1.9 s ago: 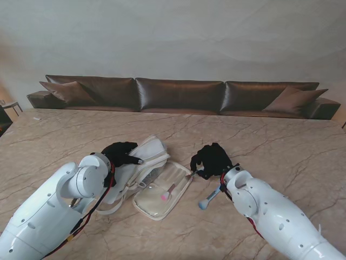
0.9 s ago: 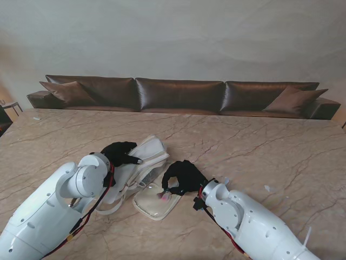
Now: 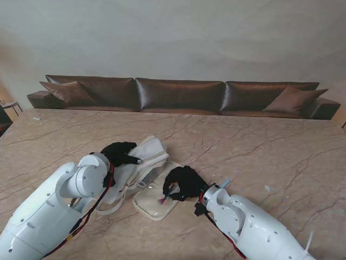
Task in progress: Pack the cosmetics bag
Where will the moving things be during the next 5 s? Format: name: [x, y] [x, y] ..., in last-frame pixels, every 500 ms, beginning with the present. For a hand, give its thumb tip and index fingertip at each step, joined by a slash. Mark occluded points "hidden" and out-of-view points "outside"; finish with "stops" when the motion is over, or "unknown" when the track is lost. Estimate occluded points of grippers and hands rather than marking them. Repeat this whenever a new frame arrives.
small brown-bristled makeup brush: [170, 194] [171, 194] [177, 190] [179, 187] [177, 188] stops
right robot hand: [169, 196]/[165, 194] [170, 196]/[167, 194] [178, 192]/[173, 191] [181, 187]/[176, 187] [189, 185]/[183, 178] [206, 190]/[197, 184] [215, 194]/[206, 189] [219, 195]/[211, 191] [221, 196]/[213, 191] stops

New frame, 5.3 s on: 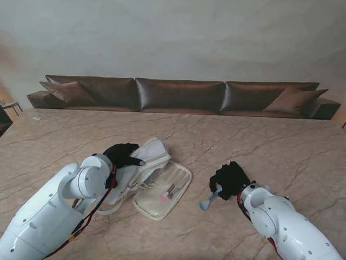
blue makeup brush: [214, 196] [210, 196] [194, 190] [176, 184] [161, 180] [152, 185] [151, 187] [151, 189] [151, 191] stops
right robot hand: [219, 194]/[213, 192] [216, 194]/[210, 192] [198, 189]/[192, 187] [179, 185]/[174, 182] [163, 182]/[157, 179] [154, 186]/[148, 184] [153, 188]/[148, 187] [153, 190]/[149, 188] stops

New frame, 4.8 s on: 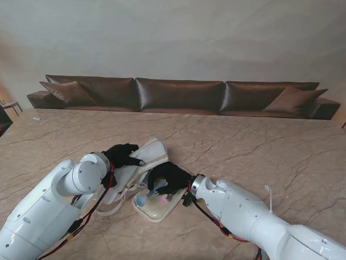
white cosmetics bag: [148, 179] [148, 179] [148, 180] [149, 180] [149, 180] [150, 180] [151, 180] [154, 181] stops
blue makeup brush: [151, 192] [151, 192] [154, 190] [163, 185] [163, 184] [164, 184] [164, 184] [167, 187] [170, 189] [167, 191] [165, 191]
small brown-bristled makeup brush: [176, 192] [175, 192] [175, 191] [176, 191] [177, 191] [178, 191] [179, 191] [183, 194] [185, 196] [182, 198] [178, 197]
pink makeup brush: [170, 192] [170, 191] [170, 191] [171, 191] [172, 190] [173, 190] [173, 190] [177, 193] [180, 194] [177, 197] [173, 196]
left robot hand: [143, 163]/[138, 147] [143, 163]/[138, 147] [143, 164]/[138, 147] [145, 165]/[139, 148] [145, 165]/[140, 148] [146, 165]/[140, 148] [146, 165]/[140, 148] [148, 164]/[139, 149] [148, 163]/[138, 149] stops
right robot hand: [156, 192]/[150, 190] [155, 190]/[150, 189] [159, 187]/[154, 185] [168, 181]/[162, 179] [174, 177]/[169, 173] [181, 171]/[176, 166] [189, 171]/[186, 164] [190, 171]/[191, 163] [187, 170]/[189, 164] [185, 175]/[190, 168] [187, 181]/[191, 173]

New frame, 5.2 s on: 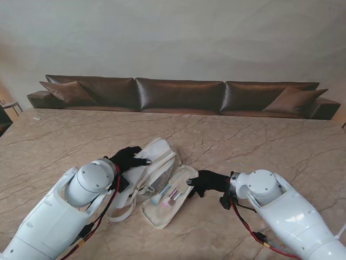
white cosmetics bag: [155, 181] [154, 180] [151, 178] [148, 178] [145, 179] [142, 178] [140, 178] [139, 179] [139, 178] [143, 178] [147, 177]
small brown-bristled makeup brush: [177, 196] [176, 190] [174, 185] hidden hidden hidden hidden hidden hidden hidden hidden
pink makeup brush: [172, 194] [172, 189] [166, 184] [159, 182] [157, 182] [153, 183] hidden hidden hidden hidden hidden
left robot hand: [151, 161]/[141, 148] [153, 162]/[144, 149] [155, 161]/[146, 151] [156, 157]/[146, 154] [153, 156]/[143, 155] [150, 158]/[139, 155] [145, 171]/[133, 159] [144, 187]/[133, 166] [140, 195]/[134, 167] [139, 190]/[135, 165] [138, 186]/[136, 162]
right robot hand: [188, 182]/[191, 174] [187, 190]/[182, 187] [180, 196]/[170, 196] [175, 194]/[163, 192] [172, 195]/[161, 193] [168, 196]/[157, 194] [162, 196]/[151, 194] [156, 195]/[143, 193] [154, 195]/[142, 191] [172, 189]/[161, 186] [190, 184]/[181, 180]

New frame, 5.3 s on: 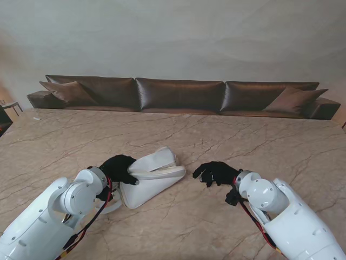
white cosmetics bag: [149, 177] [152, 177] [154, 178] [155, 179] [155, 180] [156, 180] [157, 180] stops
left robot hand: [138, 183]/[137, 161] [139, 183]/[137, 160] [139, 185]/[138, 161] [140, 185]/[139, 162] [140, 185]/[140, 162] [141, 185]/[140, 163] [142, 185]/[142, 163] stops
right robot hand: [201, 180]/[194, 176] [200, 173]/[189, 165] [194, 174]/[187, 168] [195, 181]/[188, 171] [195, 183]/[189, 174] [195, 182]/[190, 175] [197, 185]/[191, 178] [197, 184]/[193, 178] stops

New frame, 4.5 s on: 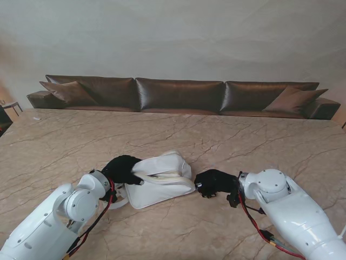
white cosmetics bag: [158, 179] [158, 180] [159, 179] [159, 181] [160, 182] [161, 182] [163, 180] [166, 185] [167, 187] stops
left robot hand: [143, 183]/[142, 160] [143, 183]/[144, 161] [144, 183]/[143, 160] [145, 185]/[145, 162] [146, 187]/[147, 163] [148, 186]/[148, 163] [150, 184]/[147, 161] [153, 189]/[153, 165] stops
right robot hand: [197, 185]/[195, 181] [197, 182]/[195, 179] [200, 181]/[197, 179] [197, 177]/[195, 175] [195, 172]/[193, 171] [197, 173]/[195, 172] [203, 179]/[201, 178] [203, 179]/[201, 177] [203, 176]/[200, 175] [203, 173]/[200, 173] [208, 183]/[205, 181]

